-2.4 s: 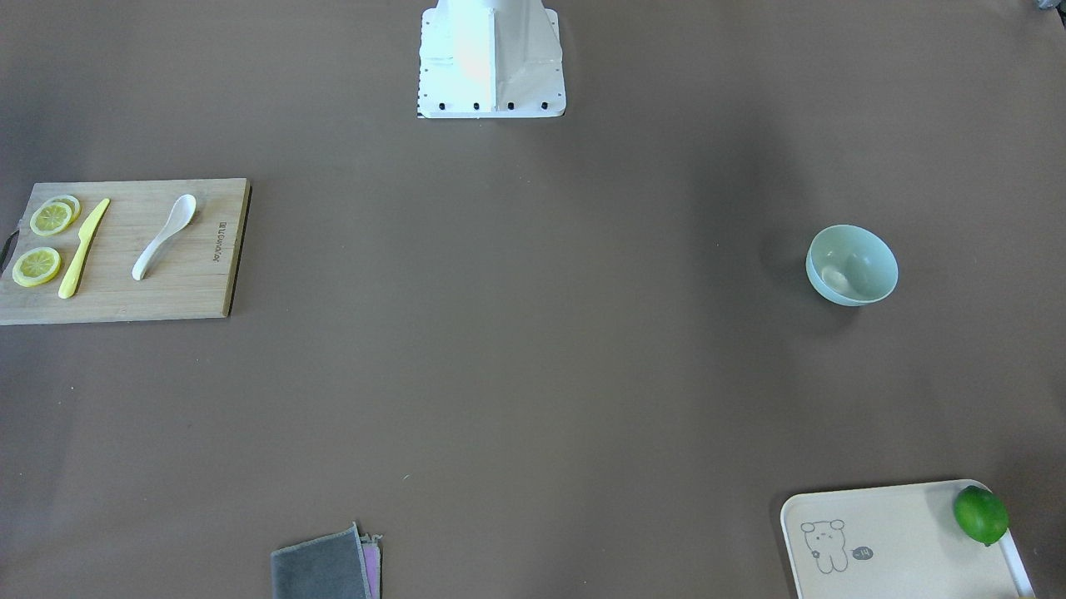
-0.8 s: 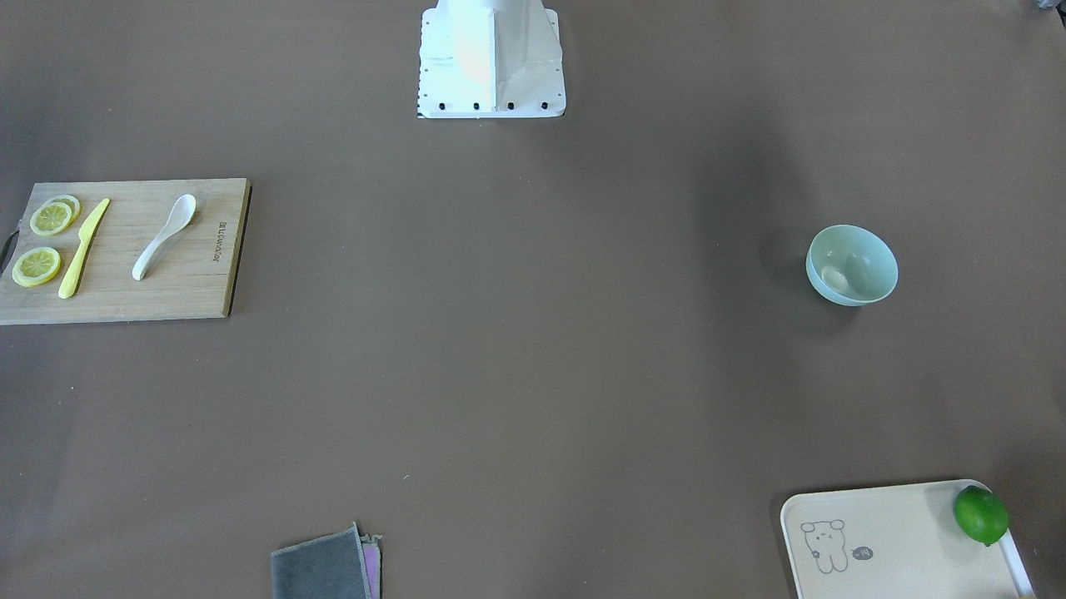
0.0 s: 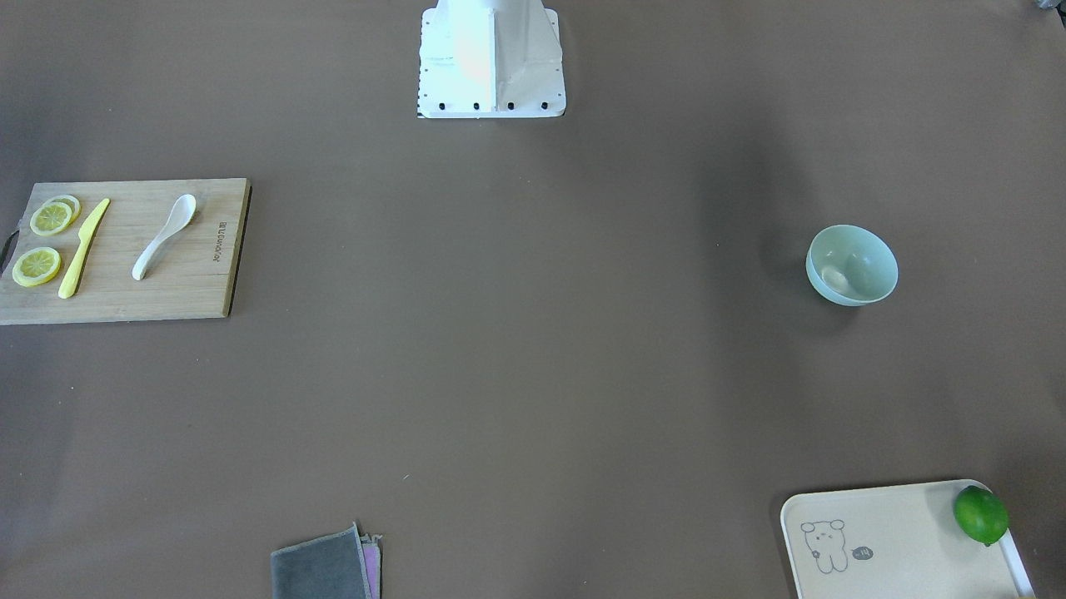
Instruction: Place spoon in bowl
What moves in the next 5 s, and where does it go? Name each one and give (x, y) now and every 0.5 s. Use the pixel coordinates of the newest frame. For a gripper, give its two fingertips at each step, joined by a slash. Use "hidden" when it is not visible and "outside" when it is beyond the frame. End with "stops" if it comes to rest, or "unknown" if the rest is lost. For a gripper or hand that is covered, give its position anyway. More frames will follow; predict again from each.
light green bowl: (851, 265) (851, 265) (851, 265) (851, 265) (851, 265) (849, 267) (841, 275) (833, 282) (782, 308) (593, 335) (562, 325)
robot's left gripper: outside outside outside outside/(1025, 267) (963, 288)/(914, 281) (916, 286)/(869, 276) (869, 272)/(845, 264) (879, 272)/(877, 271) (823, 315)/(821, 315) (630, 326)/(627, 326) (558, 305)/(556, 305)

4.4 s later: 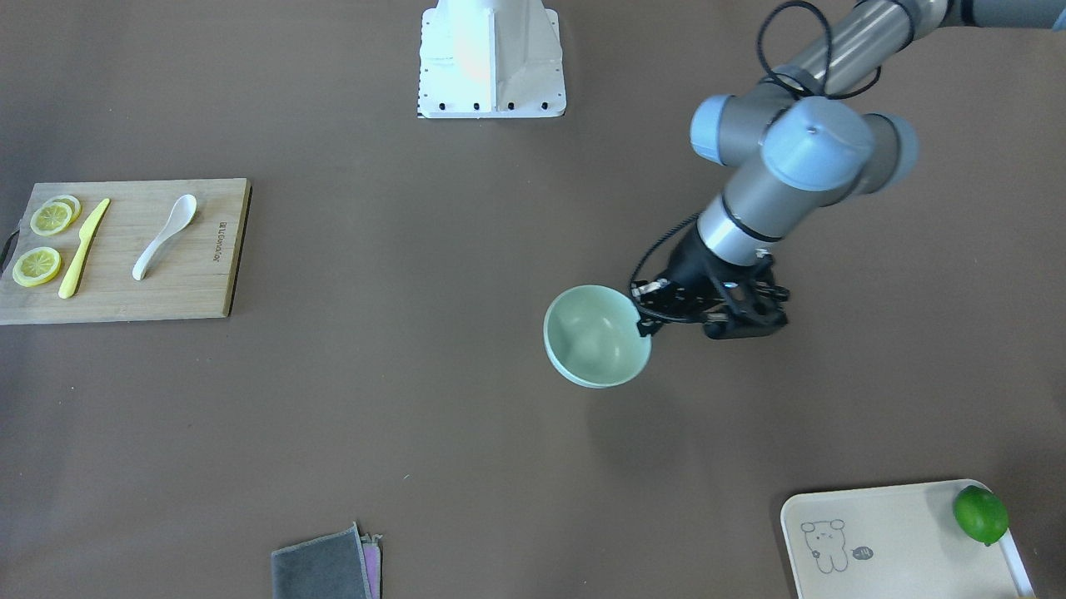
light green bowl: (596, 336) (566, 326) (535, 317) stops
robot's left gripper: (651, 330)/(648, 330) (560, 306)/(558, 306) (571, 306)/(568, 306) (578, 294)/(557, 293) (692, 314)/(624, 305) (747, 333)/(676, 321) (750, 335)/(678, 322) stops
robot's right gripper: outside outside outside outside outside (86, 246)/(33, 238) (128, 245)/(80, 229) (169, 252)/(119, 238) (185, 267)/(137, 254) (176, 266)/(143, 257) (169, 262)/(136, 253)

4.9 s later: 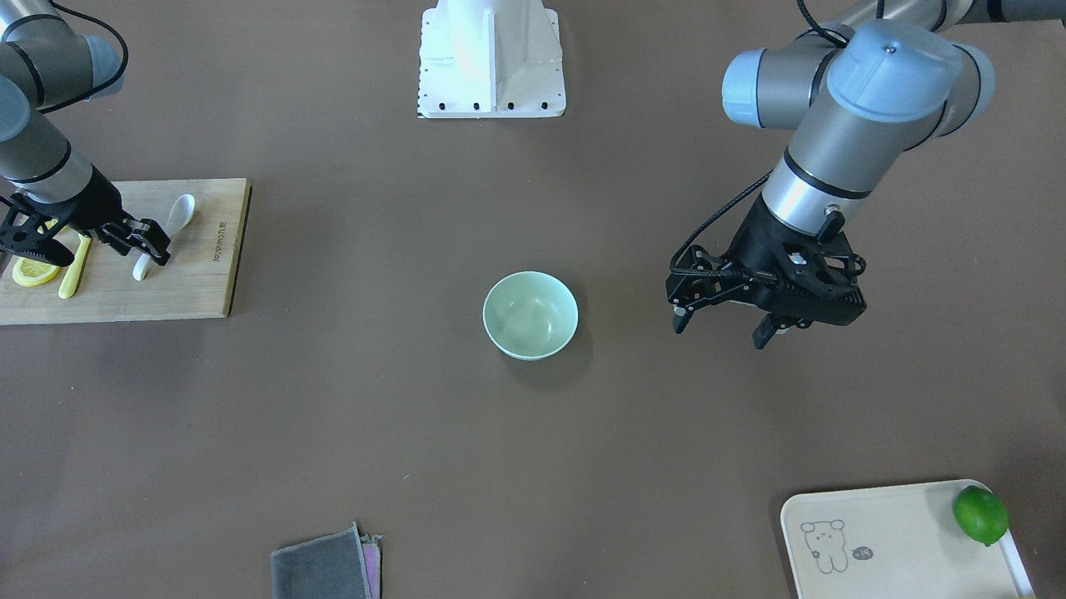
white spoon: (167, 233) (168, 226) (173, 220) (222, 232) (298, 269) (441, 332) (515, 342) (532, 337) stops
robot's left gripper: (752, 342)/(679, 327) (752, 342)/(679, 327) (753, 342)/(680, 327) (797, 350)/(722, 334) (926, 357)/(848, 348) (1016, 351)/(938, 348) (1064, 343)/(988, 345) outside/(995, 353) outside/(995, 355) outside/(1012, 354) outside/(1027, 342)
robot's right gripper: (171, 263)/(137, 253) (162, 262)/(149, 258) (168, 250)/(159, 248) (219, 270)/(209, 268) (330, 332)/(317, 329) (458, 386)/(445, 384) (523, 376)/(510, 375) (540, 361)/(526, 360) (538, 355)/(505, 354) (480, 348)/(406, 351) (292, 317)/(217, 323)

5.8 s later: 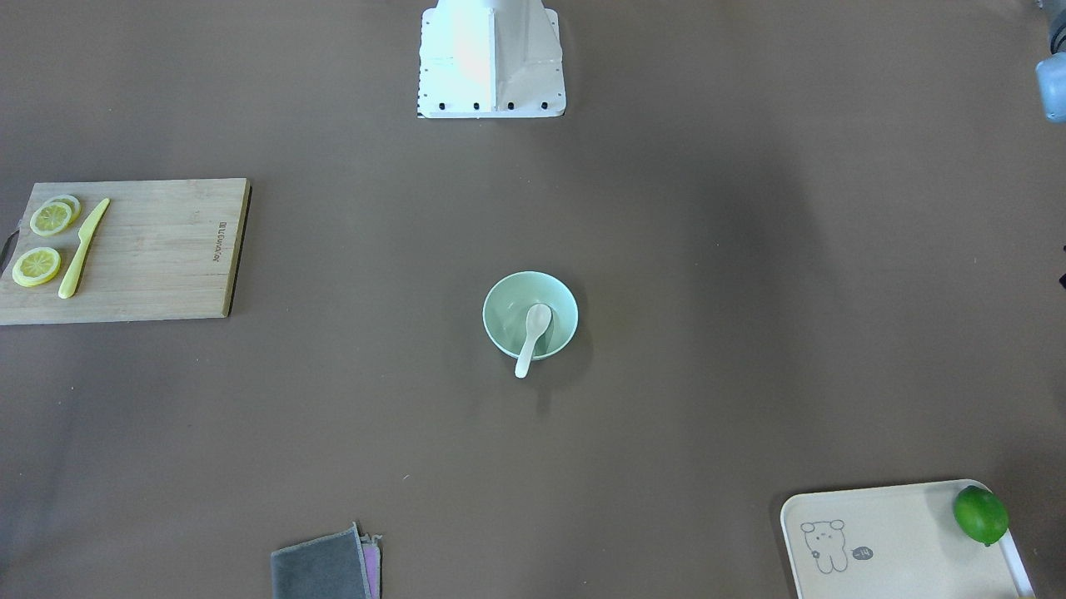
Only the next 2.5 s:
robot's left gripper: outside/(1063, 291) outside outside stops

